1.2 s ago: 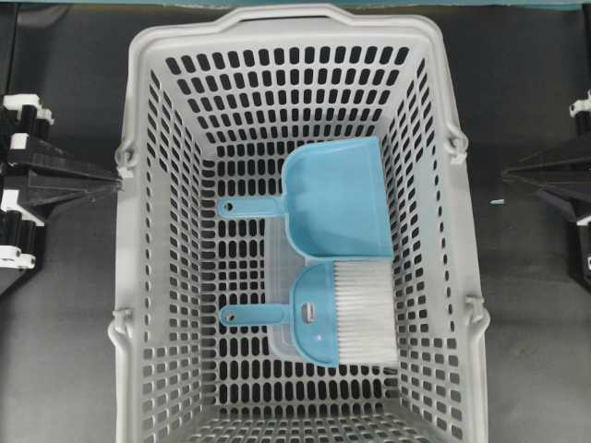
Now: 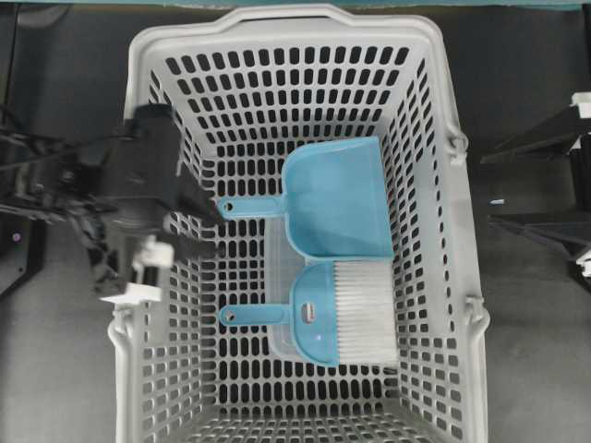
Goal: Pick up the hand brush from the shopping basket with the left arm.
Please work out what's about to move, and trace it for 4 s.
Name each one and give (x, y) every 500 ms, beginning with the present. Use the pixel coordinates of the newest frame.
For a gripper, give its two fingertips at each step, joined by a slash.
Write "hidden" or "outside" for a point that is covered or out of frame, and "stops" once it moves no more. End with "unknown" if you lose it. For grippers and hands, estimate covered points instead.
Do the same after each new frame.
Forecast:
blue hand brush with white bristles: (323, 314) (323, 314) (323, 314) (323, 314) (327, 313) (341, 300) (360, 271) (360, 274) (363, 299)
robot's left gripper: (231, 219)/(228, 263) (258, 268)/(257, 339) (260, 281)/(261, 346) (258, 285)/(258, 346) (258, 307)/(257, 328) (267, 295)/(265, 320) (277, 270)/(276, 300) (280, 272)/(279, 301) (286, 290)/(285, 319)
robot's right gripper: (505, 237)/(496, 159) (505, 237)/(497, 160) (506, 243)/(496, 167) (505, 246)/(495, 171) stops

